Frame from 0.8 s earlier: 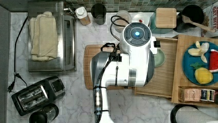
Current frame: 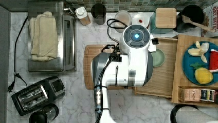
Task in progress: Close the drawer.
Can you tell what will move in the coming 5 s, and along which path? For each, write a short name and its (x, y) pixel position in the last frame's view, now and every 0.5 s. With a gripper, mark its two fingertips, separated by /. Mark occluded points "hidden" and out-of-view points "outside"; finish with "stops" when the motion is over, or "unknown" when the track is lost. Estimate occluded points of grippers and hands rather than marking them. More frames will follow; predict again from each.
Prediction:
wooden drawer with black handle: (156, 66) (156, 66) (156, 66) (156, 66) (156, 66) (156, 66) (156, 66) (161, 66) (172, 67) (182, 68) (191, 69)
small green bowl: (156, 57) (156, 57) (156, 57) (156, 57) (156, 57) (156, 57) (156, 57) (161, 58) (171, 59) hidden hidden
gripper: (129, 55)/(126, 54) (127, 53)/(124, 52) (120, 54)/(117, 53) (116, 54)/(113, 53) (115, 57)/(112, 57) (120, 60)/(118, 59) (124, 58)/(122, 58) (131, 59)/(128, 59) (142, 60)/(139, 60) (156, 63)/(153, 63) (163, 63)/(160, 63)

